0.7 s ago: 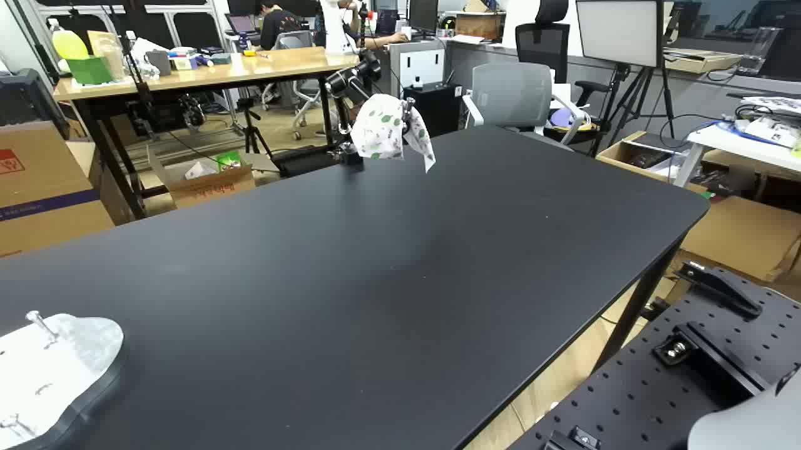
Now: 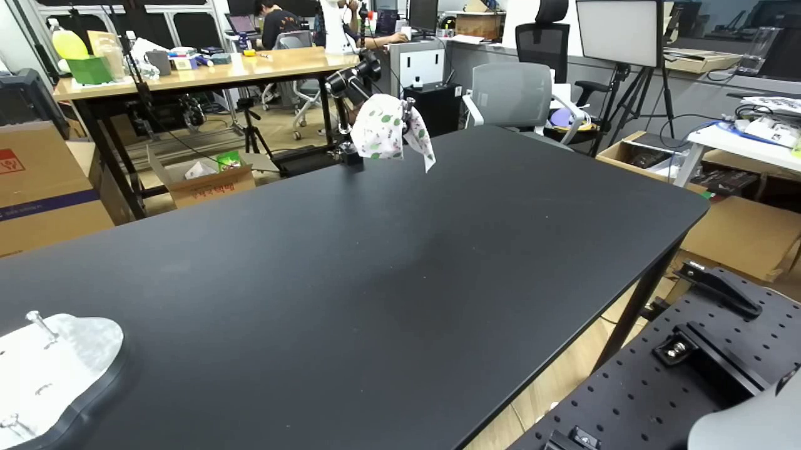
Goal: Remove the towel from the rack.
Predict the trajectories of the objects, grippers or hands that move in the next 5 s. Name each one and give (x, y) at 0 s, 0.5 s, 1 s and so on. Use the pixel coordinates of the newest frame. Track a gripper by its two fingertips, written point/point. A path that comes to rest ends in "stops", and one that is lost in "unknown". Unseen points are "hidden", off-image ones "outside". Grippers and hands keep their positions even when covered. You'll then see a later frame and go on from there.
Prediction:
white patterned towel: (390, 129) (390, 129) (390, 129) (390, 129) (390, 129) (390, 129) (390, 129) (389, 129) (387, 127) (388, 75) (408, 57)
black robot gripper: outside outside outside (416, 31)/(457, 30) (382, 61)/(422, 60) (382, 82)/(422, 80) (380, 101)/(413, 100) (384, 106)/(400, 105) (388, 103)/(395, 102) (392, 46)/(398, 45) (413, 25)/(420, 24)

